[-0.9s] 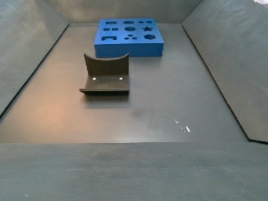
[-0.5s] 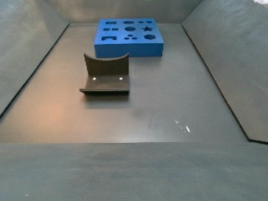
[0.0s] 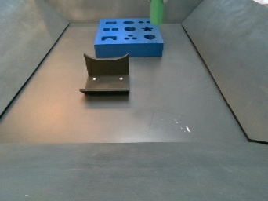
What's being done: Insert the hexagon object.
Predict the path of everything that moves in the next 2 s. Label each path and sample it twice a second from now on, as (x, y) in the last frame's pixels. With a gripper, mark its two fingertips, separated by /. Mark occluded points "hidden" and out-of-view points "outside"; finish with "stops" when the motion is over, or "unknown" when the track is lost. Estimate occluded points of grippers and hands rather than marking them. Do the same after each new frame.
green hexagonal peg: (157, 5) (159, 21) (151, 21) (150, 29) (149, 36)
robot gripper: (150, 1)/(165, 3) (152, 17)/(167, 19) (144, 17)/(159, 19) (144, 25)/(158, 27) (143, 32)/(157, 34)

